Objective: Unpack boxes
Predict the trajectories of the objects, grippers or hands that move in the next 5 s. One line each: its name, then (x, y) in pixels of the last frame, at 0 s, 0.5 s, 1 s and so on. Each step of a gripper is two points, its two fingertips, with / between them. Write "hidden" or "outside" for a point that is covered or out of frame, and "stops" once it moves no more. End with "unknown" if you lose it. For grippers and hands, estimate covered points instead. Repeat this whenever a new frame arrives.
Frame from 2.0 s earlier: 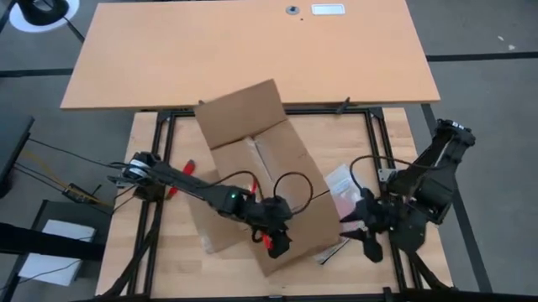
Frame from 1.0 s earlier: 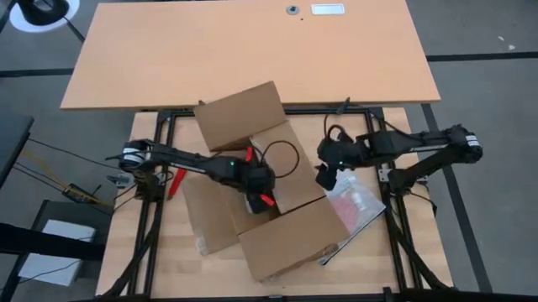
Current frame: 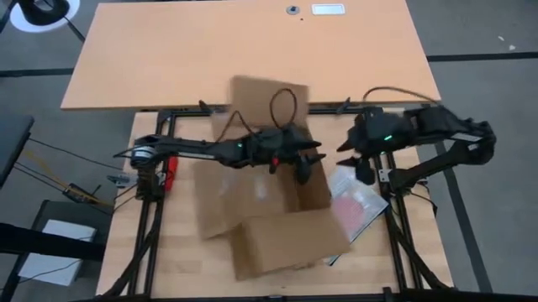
brown cardboard box: (267, 180) (261, 187) (258, 189) (258, 189) (258, 189) (258, 189) (259, 189) (263, 189) (278, 182) stops
robot's left gripper: (320, 147)/(325, 157) (324, 142)/(328, 152) (302, 129)/(306, 141) (256, 125)/(263, 138) (234, 153)/(239, 162) (238, 163)/(243, 172) (240, 164)/(245, 173) stops
robot's right gripper: (336, 164)/(336, 152) (329, 157)/(329, 144) (319, 158)/(319, 146) (287, 161)/(288, 147) (255, 159)/(257, 147) (258, 167)/(258, 155) (253, 164)/(254, 153) (260, 172)/(260, 162) (287, 160)/(286, 150) (307, 110)/(313, 102) (321, 130)/(327, 123)

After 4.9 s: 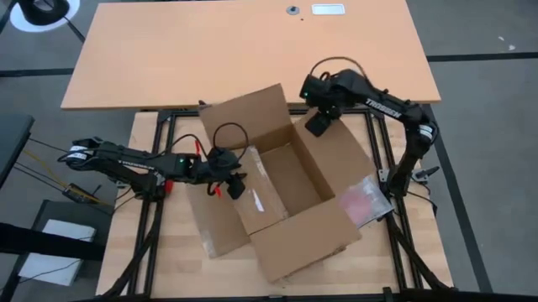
robot's left gripper: (242, 168)/(247, 177) (241, 167)/(247, 176) (246, 157)/(251, 168) (221, 172)/(225, 182) (211, 197)/(215, 208) (223, 197)/(226, 208) (230, 193)/(233, 204) (227, 191)/(231, 201) (189, 225)/(191, 235) (184, 227)/(184, 236) (190, 181)/(185, 190)
robot's right gripper: (321, 125)/(327, 118) (322, 127)/(328, 120) (299, 113)/(307, 103) (265, 164)/(272, 152) (284, 173)/(286, 161) (271, 188)/(269, 178) (234, 179)/(233, 168) (224, 190)/(223, 181) (226, 194)/(225, 184) (228, 177)/(228, 167) (264, 173)/(263, 158)

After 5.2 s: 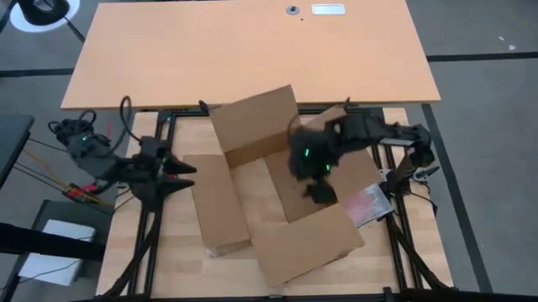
brown cardboard box: (280, 185) (279, 185) (276, 180) (261, 159) (233, 150) (229, 157) (242, 169) (257, 192) (265, 209) stops
robot's left gripper: (198, 171)/(196, 183) (206, 178)/(204, 190) (206, 177)/(205, 189) (189, 150)/(187, 161) (138, 76)/(137, 83) (174, 112)/(178, 126) (205, 142)/(211, 155) (228, 170)/(231, 183) (255, 189)/(257, 202) (275, 214)/(279, 224) (282, 193)/(284, 204)
robot's right gripper: (303, 197)/(298, 182) (315, 225)/(310, 211) (315, 221)/(314, 218) (290, 184)/(290, 183) (249, 165)/(249, 164) (246, 179)/(246, 177) (248, 179)/(248, 177) (277, 198)/(274, 185) (331, 199)/(331, 186) (324, 197)/(325, 184) (317, 214)/(318, 201)

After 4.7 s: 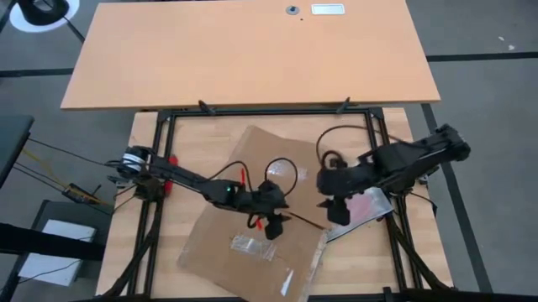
brown cardboard box: (266, 213) (263, 209) (251, 193) stops
robot's left gripper: (288, 208)/(291, 219) (268, 185)/(270, 194) (256, 162)/(261, 171) (259, 138)/(259, 139) (223, 137)/(223, 138) (225, 146)/(226, 147) (224, 154)/(224, 155) (214, 161)/(214, 161) stops
robot's right gripper: (319, 206)/(320, 192) (315, 215)/(316, 203) (309, 197)/(314, 186) (299, 134)/(301, 130) (328, 129)/(329, 128) (338, 139)/(338, 138) (345, 140)/(345, 139) (356, 144)/(356, 143) (338, 151)/(338, 150) (331, 164)/(331, 163) (330, 176)/(330, 175)

